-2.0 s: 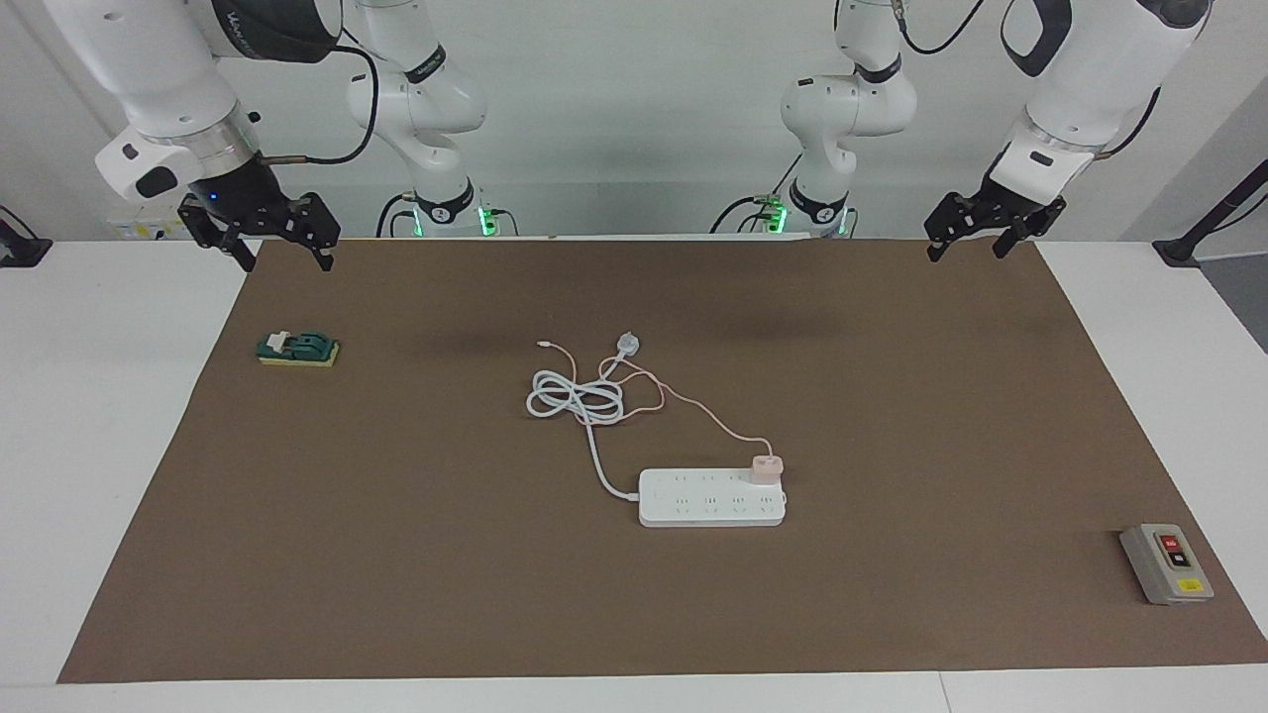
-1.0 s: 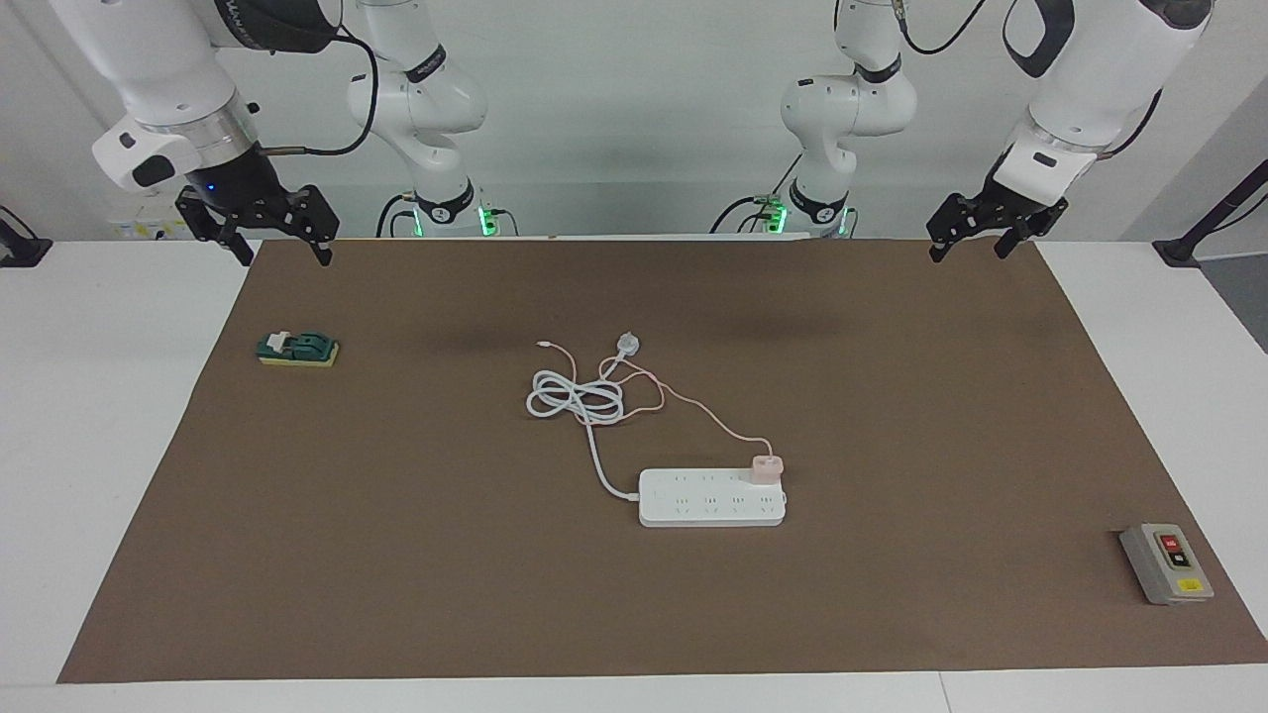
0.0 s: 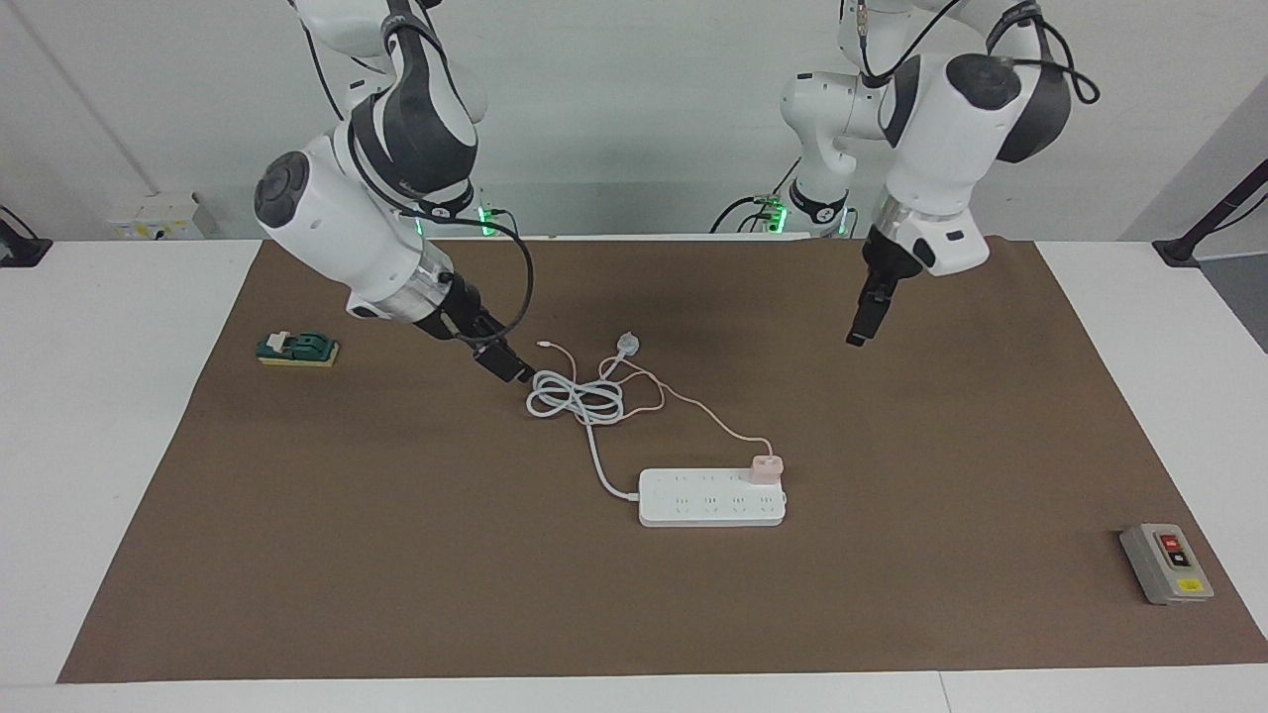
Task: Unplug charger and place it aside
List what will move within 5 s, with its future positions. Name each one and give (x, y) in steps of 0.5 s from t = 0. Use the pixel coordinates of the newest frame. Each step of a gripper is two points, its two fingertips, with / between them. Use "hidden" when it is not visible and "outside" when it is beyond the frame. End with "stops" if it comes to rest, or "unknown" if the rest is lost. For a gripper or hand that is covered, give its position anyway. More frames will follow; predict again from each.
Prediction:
robot's left gripper: (857, 343)/(867, 300) (820, 428)/(809, 376) (814, 485)/(797, 429) (792, 494)/(777, 439) (774, 494)/(761, 441) (765, 489)/(756, 449) (761, 481)/(758, 463) stops
robot's right gripper: (501, 335)/(527, 374) (581, 376)/(591, 428) (633, 424)/(641, 479) (659, 457)/(669, 511) (665, 472)/(675, 526) (668, 473)/(678, 527) (670, 465)/(682, 519) stops

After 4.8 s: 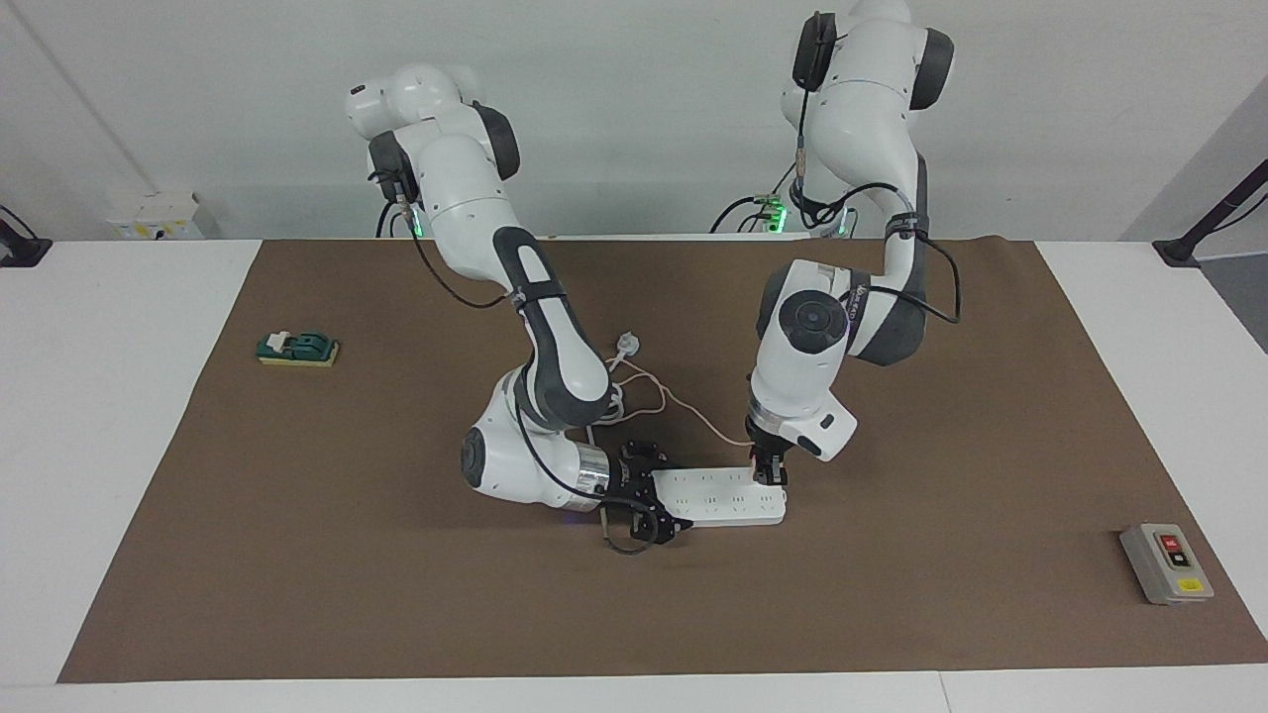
pink charger with cable: (767, 469) (771, 449) (776, 443) (797, 431) (862, 426) (870, 428) (884, 411) (892, 397) stops
robot's left gripper: (762, 479)/(758, 461) (768, 460)/(764, 442) (766, 453)/(768, 435) (789, 432)/(800, 418) (846, 422)/(864, 417) (865, 420)/(883, 421) (872, 409)/(892, 410) (896, 401)/(947, 401) (897, 400)/(950, 400) (918, 366)/(973, 362) (922, 307)/(979, 300)
robot's right gripper: (676, 472)/(687, 522) (677, 472)/(687, 522) (677, 472)/(687, 522) (677, 472)/(688, 523) (668, 469)/(680, 521) (607, 453)/(618, 508) (529, 416)/(541, 471) (443, 365)/(468, 408) (342, 347)/(394, 367) (260, 324)/(334, 325) (207, 289)/(286, 287)

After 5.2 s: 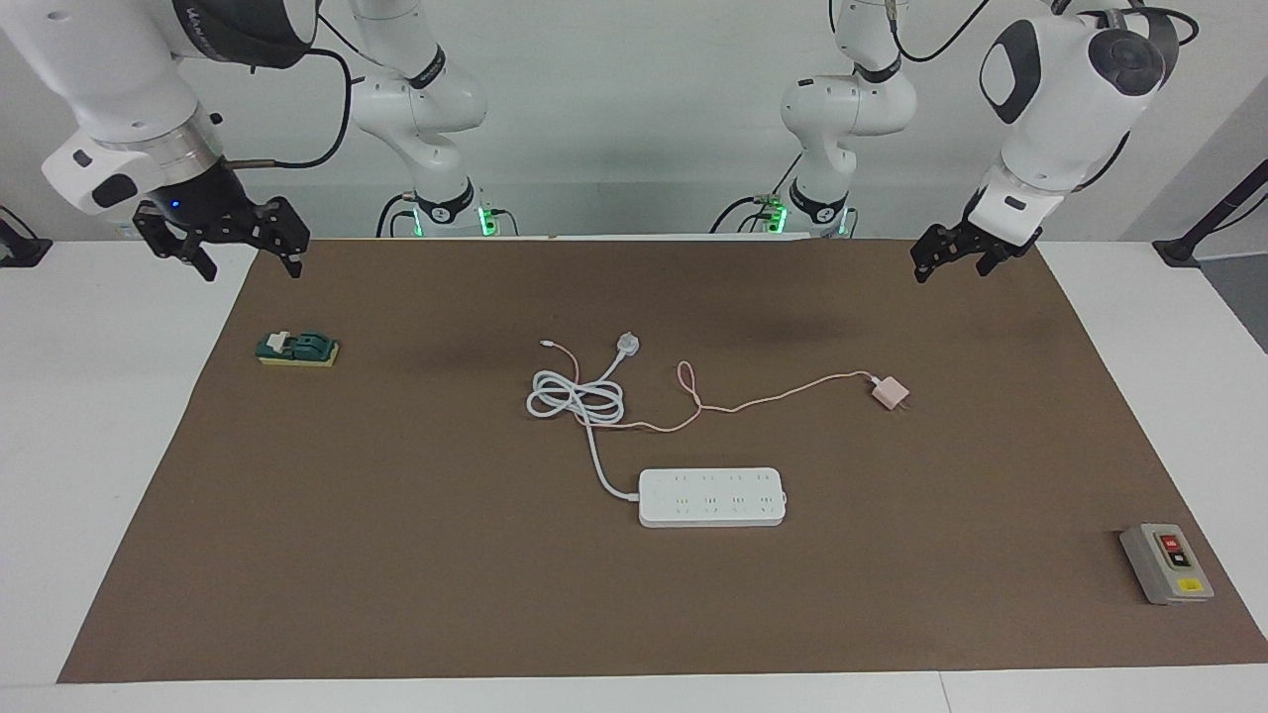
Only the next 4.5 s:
robot's right gripper: (217, 273)/(295, 270) (231, 263)/(307, 259) (236, 263)/(310, 260) (243, 259)/(317, 255) stops

